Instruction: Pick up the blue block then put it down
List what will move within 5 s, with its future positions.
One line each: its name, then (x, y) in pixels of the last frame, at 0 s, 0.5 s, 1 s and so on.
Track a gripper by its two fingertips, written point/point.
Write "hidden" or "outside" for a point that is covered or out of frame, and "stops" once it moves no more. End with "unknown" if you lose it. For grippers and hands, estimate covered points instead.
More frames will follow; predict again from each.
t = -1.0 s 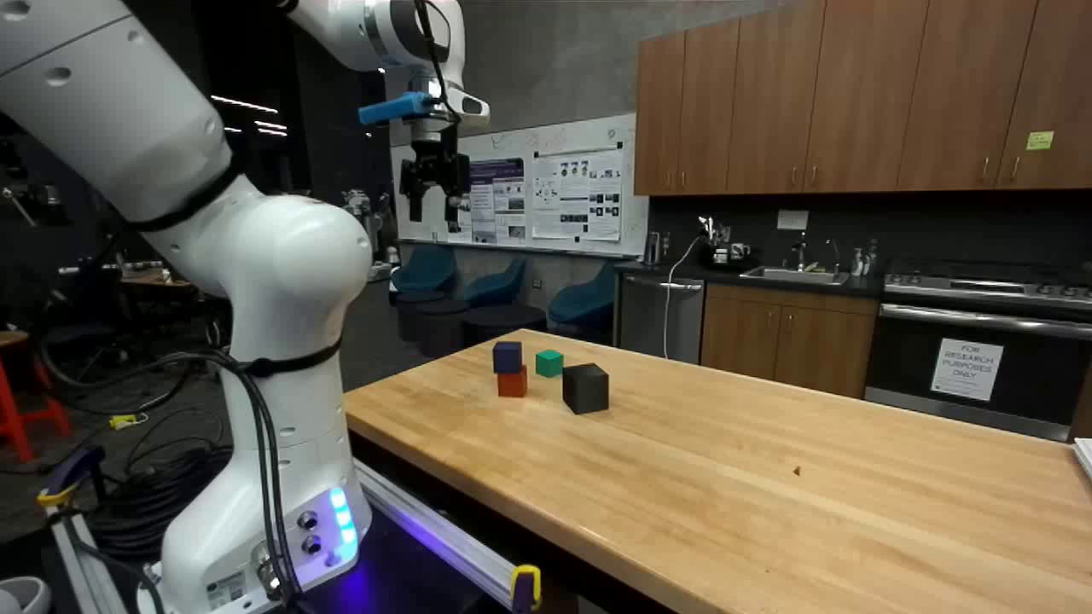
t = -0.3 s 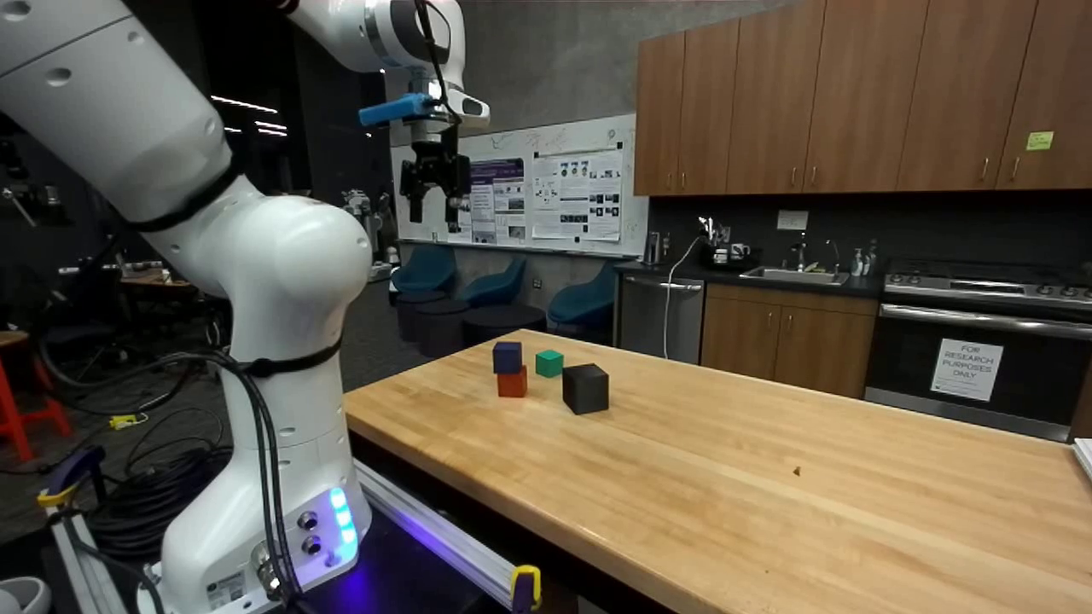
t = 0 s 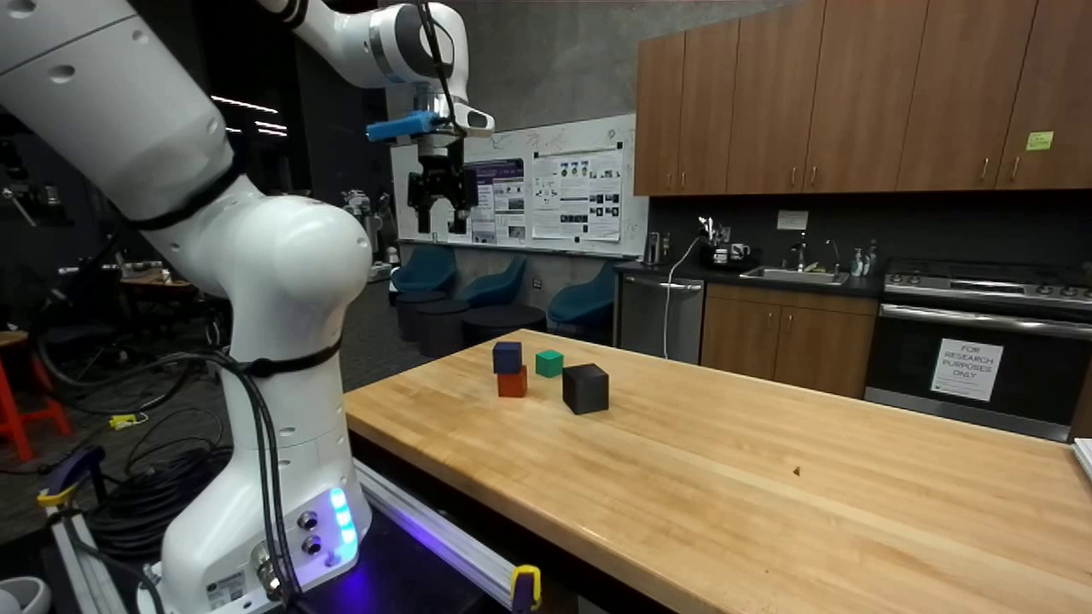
blue block: (507, 356) (507, 356) (507, 356) (507, 356) (507, 356) (507, 356) (508, 349) (506, 337) (503, 324) (503, 332) (506, 346)
gripper: (460, 236)/(426, 235) (482, 274)/(446, 273) (509, 304)/(468, 304) (520, 332)/(478, 331) (523, 350)/(480, 348) (523, 360)/(488, 358) (523, 354)/(498, 353) (519, 336)/(494, 335) (516, 324)/(491, 325) (518, 335)/(492, 336) (522, 348)/(497, 349)

